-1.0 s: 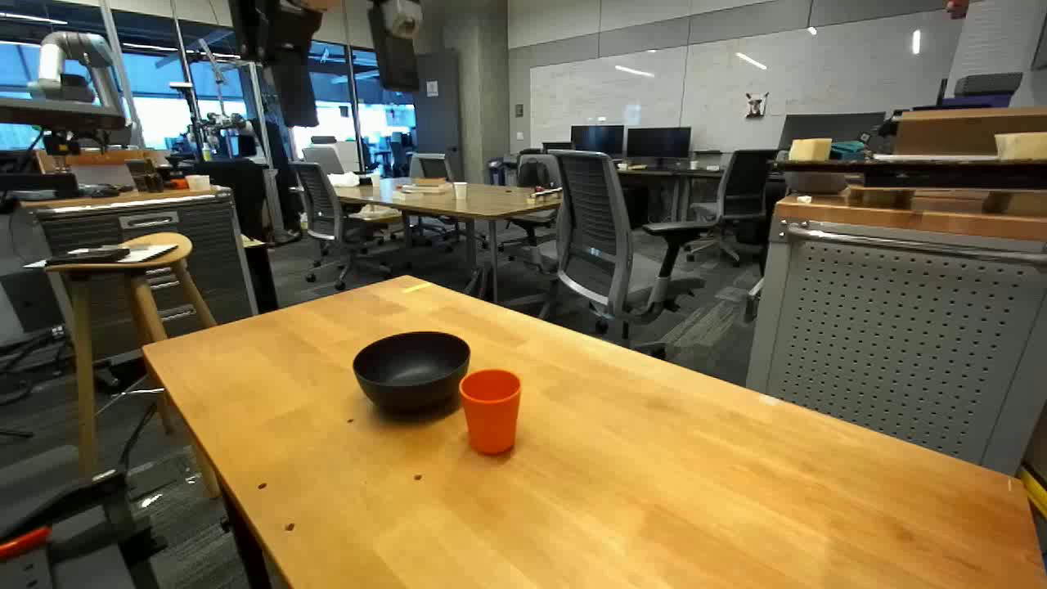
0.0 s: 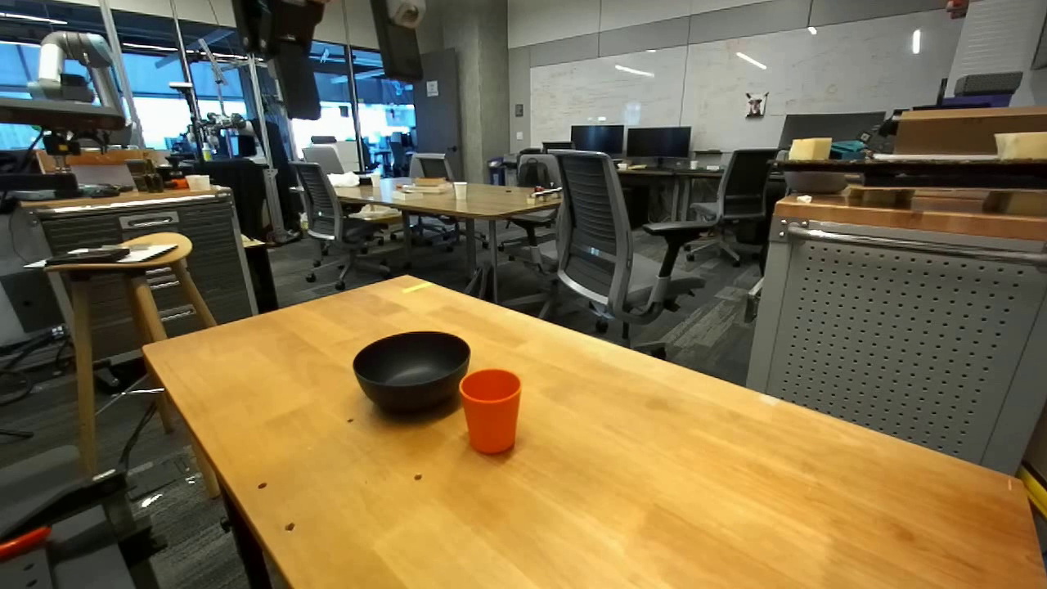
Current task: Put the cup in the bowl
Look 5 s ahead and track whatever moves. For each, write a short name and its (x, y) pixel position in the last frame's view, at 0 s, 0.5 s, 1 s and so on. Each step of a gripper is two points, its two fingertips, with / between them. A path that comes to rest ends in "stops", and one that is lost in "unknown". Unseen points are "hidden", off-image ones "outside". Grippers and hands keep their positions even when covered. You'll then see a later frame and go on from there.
orange cup: (491, 411) (491, 411) (491, 411) (491, 411) (491, 411) (491, 411) (490, 389) (489, 358) (488, 326) (442, 319) (418, 354)
gripper: (405, 73)/(311, 116) (477, 104)/(386, 138) (582, 209)/(503, 228) (621, 323)/(548, 313) (582, 387)/(515, 357) (562, 403)/(497, 369) (551, 434)/(516, 416) (541, 419)/(537, 417) (533, 346)/(529, 345) (469, 321)/(466, 320) (444, 360)/(441, 359)

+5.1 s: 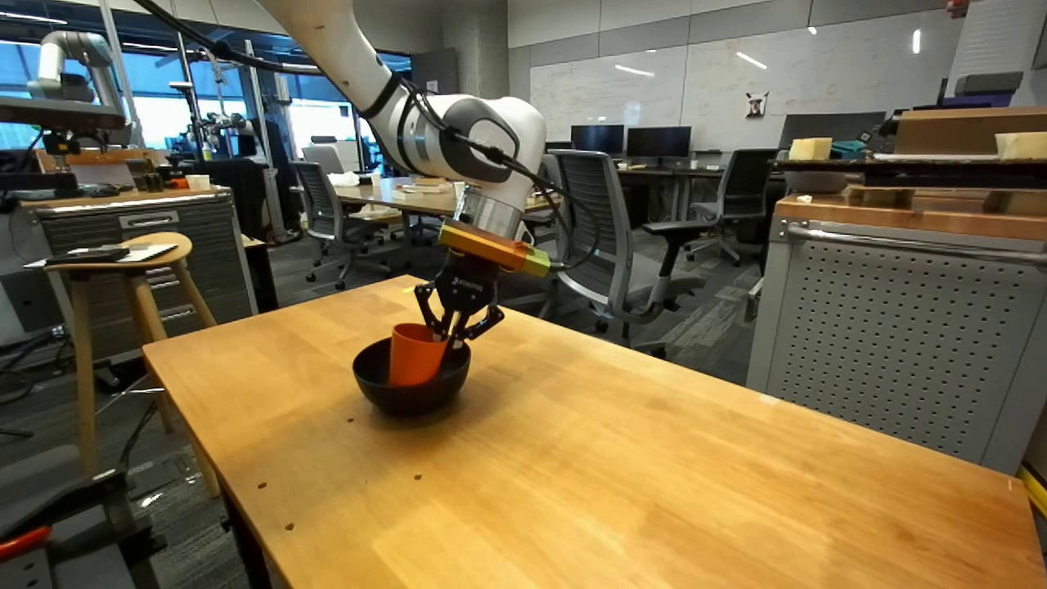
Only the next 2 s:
orange cup: (416, 360) (417, 366) (427, 365) (438, 364) (447, 363)
black bowl: (412, 371) (412, 371) (419, 371) (427, 370) (434, 370)
gripper: (443, 365)/(440, 364) (442, 369)/(439, 368) (470, 360)/(445, 359) (501, 318)/(447, 319) (536, 243)/(473, 248)

